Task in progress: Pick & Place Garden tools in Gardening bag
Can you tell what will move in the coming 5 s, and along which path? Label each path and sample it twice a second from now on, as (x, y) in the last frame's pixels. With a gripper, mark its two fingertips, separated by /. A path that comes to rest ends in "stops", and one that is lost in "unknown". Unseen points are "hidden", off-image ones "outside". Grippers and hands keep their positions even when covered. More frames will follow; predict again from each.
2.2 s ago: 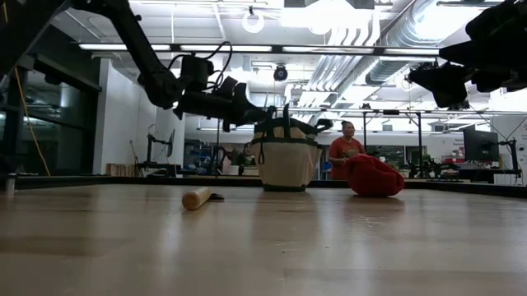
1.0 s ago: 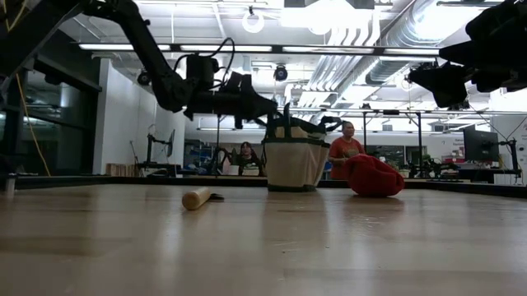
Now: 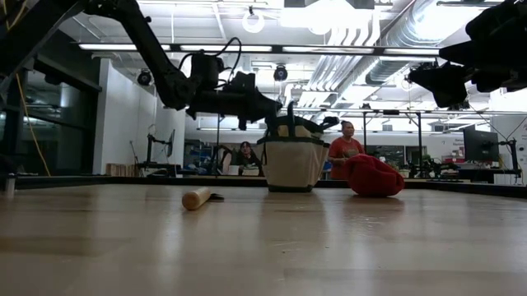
robot's left gripper: (279, 109)/(281, 106) (272, 112)/(273, 109) (272, 121)/(273, 118) (275, 125)/(277, 123) (274, 128)/(276, 125) (274, 134)/(276, 131) (274, 135)/(276, 132) (273, 137)/(278, 128) (275, 134)/(278, 125) (276, 132)/(278, 122) (271, 132)/(273, 122)

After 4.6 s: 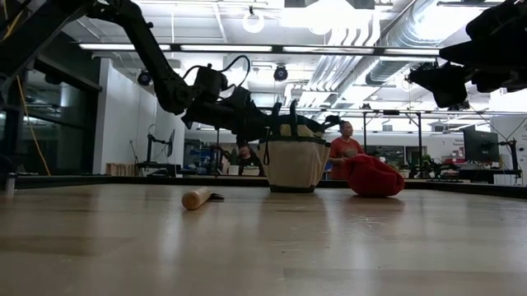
robot's left gripper: (276, 133)/(278, 122) (271, 130)/(273, 120) (273, 128)/(275, 118) (272, 132)/(275, 123) (271, 123)/(274, 114) (269, 113)/(272, 104) (260, 105)/(263, 98) (252, 97)/(252, 97) (252, 103)/(252, 102) (255, 108)/(255, 108) (257, 114)/(257, 114)

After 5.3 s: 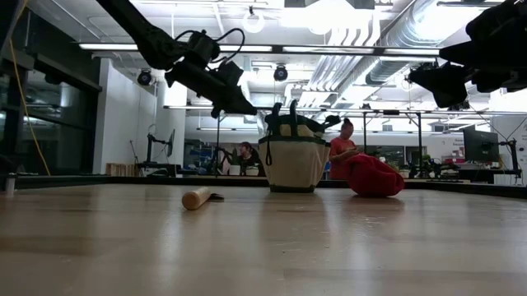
beige and green gardening bag: (295, 155) (295, 155) (295, 155) (299, 154) (306, 153) (306, 153) (306, 153) (308, 153) (314, 152) (319, 152) (319, 152)
silver-bladed garden tool: (264, 140) (264, 141) (263, 142) (267, 142) (271, 138) (271, 137) (272, 138) (274, 139) (279, 141) stops
robot's left gripper: (256, 113)/(256, 113) (256, 109)/(256, 109) (257, 114)/(257, 114) (258, 117)/(258, 117) (257, 101)/(257, 101) (260, 100)/(260, 100) (265, 104)/(265, 104) (263, 107)/(263, 107) (266, 117)/(266, 117) (268, 113)/(269, 112) (269, 112)/(274, 102)

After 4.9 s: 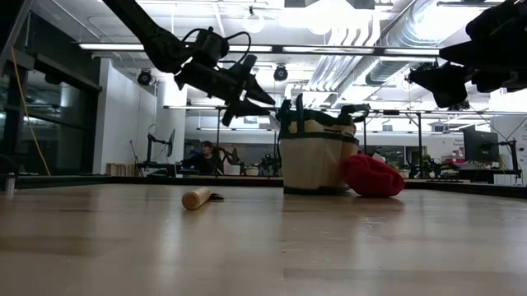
wooden-handled trowel: (201, 198) (201, 198) (201, 198) (201, 198) (201, 198) (201, 198) (201, 198) (202, 198) (201, 198) (216, 175) (243, 138)
robot's left gripper: (269, 112)/(274, 103) (264, 107)/(270, 96) (234, 109)/(241, 101) (210, 104)/(223, 96) (188, 105)/(205, 97) (177, 145)/(200, 139) (192, 176)/(218, 169) (194, 181)/(219, 175) (194, 197)/(220, 191) (192, 201)/(212, 198) (196, 200)/(203, 199)

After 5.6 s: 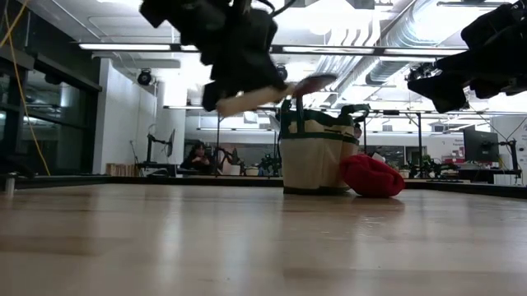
wooden-handled trowel: (275, 94) (306, 7) hidden hidden hidden hidden hidden hidden hidden hidden hidden
robot's left gripper: (278, 96)/(282, 89) (312, 8)/outside outside outside outside outside outside outside outside outside outside
robot's right gripper: (435, 68)/(408, 86) (438, 4)/(409, 45) outside/(413, 18) outside/(391, 18) outside outside outside outside outside outside outside

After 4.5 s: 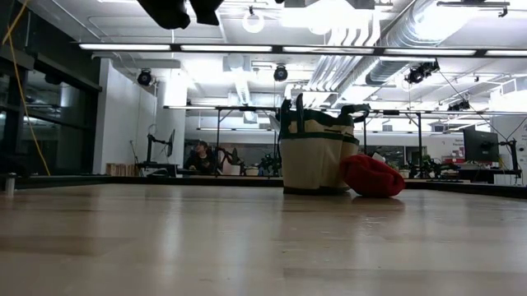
wooden-handled trowel: hidden hidden hidden hidden hidden (338, 18) (350, 50) (354, 67) (365, 70) (363, 83) (359, 96)
robot's left gripper: outside outside outside outside outside outside (266, 6)/outside (255, 18)/(246, 2) (251, 25)/(243, 9) stops
robot's right gripper: outside outside outside outside outside outside (351, 42)/(351, 42) (351, 53)/(351, 53) (362, 51)/(362, 51) (354, 67)/(355, 67) (352, 79)/(352, 79)

